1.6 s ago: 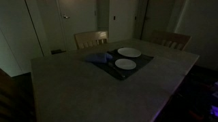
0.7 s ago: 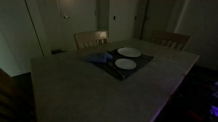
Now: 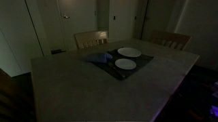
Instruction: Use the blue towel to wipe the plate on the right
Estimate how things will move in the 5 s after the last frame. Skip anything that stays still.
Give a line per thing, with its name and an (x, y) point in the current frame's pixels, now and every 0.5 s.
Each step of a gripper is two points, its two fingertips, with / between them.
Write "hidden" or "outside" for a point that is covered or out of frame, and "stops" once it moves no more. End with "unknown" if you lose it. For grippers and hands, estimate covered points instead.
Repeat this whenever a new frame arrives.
gripper: outside outside (156, 2)/outside (144, 7)/(143, 6) (135, 12)/(133, 10) (127, 18)/(125, 16) (122, 21)/(120, 20) (123, 21)/(120, 20) (118, 23)/(116, 22) (116, 29)/(112, 29) (110, 36)/(106, 37)

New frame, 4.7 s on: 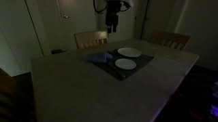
blue towel: (99, 58) (99, 58) (99, 58) (99, 58) (99, 58) (99, 58) (100, 57) (100, 56) (102, 53) (110, 48) (122, 48)
gripper: (114, 32)/(109, 34) (108, 39)/(103, 41) (105, 44)/(101, 47) (105, 45)/(100, 47) (104, 50)/(100, 54) (102, 56)/(98, 60) (104, 56)/(101, 59) (101, 57)/(101, 58) (104, 52)/(103, 53) (112, 47)/(112, 48) (124, 47)/(123, 47)

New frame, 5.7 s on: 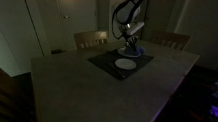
blue towel: (135, 51) (134, 52) (139, 52) (140, 53) (136, 52) (133, 51) (131, 51) (130, 51) (137, 50) (141, 50) (135, 50)
gripper: (136, 50)/(135, 50) (135, 51)/(134, 52) (140, 53)/(139, 54) (141, 53)/(141, 54) (138, 52)/(137, 52) (132, 51)/(132, 52) (128, 52)/(127, 53) (130, 53)/(129, 53) (139, 52)/(139, 52) (144, 50)/(143, 51) (136, 51)/(135, 51)

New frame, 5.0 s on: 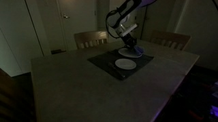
blue towel: (135, 50) (127, 50) (121, 49) (124, 51) (133, 52) (135, 51) (129, 50) (124, 50) (126, 52) (135, 53) (138, 51)
gripper: (136, 51)/(135, 51) (128, 51)/(127, 51) (123, 49)/(122, 50) (126, 52)/(125, 52) (134, 54)/(134, 54) (140, 51)/(139, 52) (130, 51)/(129, 52) (126, 51)/(125, 52) (127, 54)/(126, 54) (137, 55)/(136, 55) (140, 51)/(139, 51)

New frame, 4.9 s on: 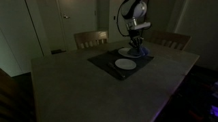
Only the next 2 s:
blue towel: (139, 52) (130, 45) (115, 46) (106, 53) (104, 56)
gripper: (140, 51)/(139, 52) (132, 46)/(131, 46) (116, 45)/(115, 45) (107, 55)/(106, 55) (106, 56)/(105, 57)

